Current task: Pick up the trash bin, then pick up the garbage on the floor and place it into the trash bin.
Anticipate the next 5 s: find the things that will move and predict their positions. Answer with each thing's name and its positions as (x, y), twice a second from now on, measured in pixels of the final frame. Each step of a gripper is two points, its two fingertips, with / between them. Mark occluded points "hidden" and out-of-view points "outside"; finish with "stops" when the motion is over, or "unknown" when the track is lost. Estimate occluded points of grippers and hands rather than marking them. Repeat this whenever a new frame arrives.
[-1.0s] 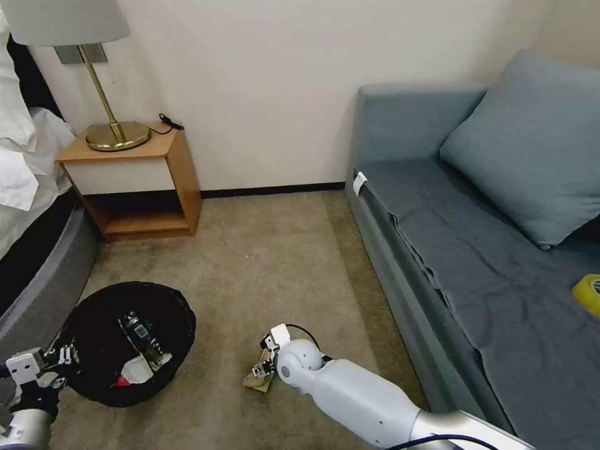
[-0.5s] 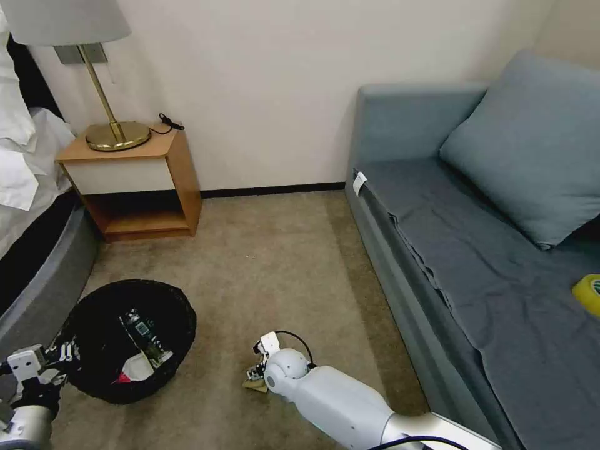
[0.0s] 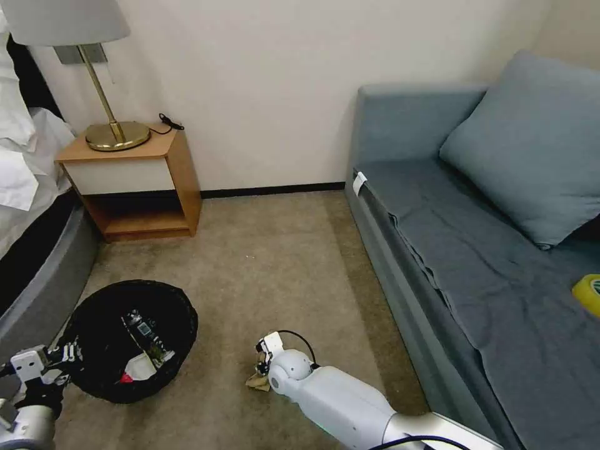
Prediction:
trash bin with black liner: (128, 341) (128, 342) (147, 340) (169, 340) (181, 343) (185, 345) (188, 347) (195, 355) (190, 357) stops
crumpled brown paper: (262, 368) (269, 356) (266, 286) (210, 286) (176, 317) (183, 338) (189, 358) (188, 366) (182, 368) stops
robot's left gripper: (74, 331)/(77, 330) (74, 331)/(76, 330) (91, 328)/(94, 327) (133, 326)/(135, 326) (137, 329)/(140, 328) (139, 330)/(141, 329) (140, 335)/(142, 334) (148, 348)/(150, 347) (146, 350)/(153, 346) (108, 364)/(142, 352) (139, 304)/(185, 300)
robot's right gripper: (277, 355)/(258, 365) (271, 346)/(269, 347) (273, 275)/(273, 275) (187, 263)/(187, 263) (175, 319)/(175, 319) (186, 326)/(176, 337) (200, 303)/(171, 335) (273, 263)/(237, 286) (313, 263)/(275, 281) (351, 266)/(312, 280) (386, 274)/(342, 280)

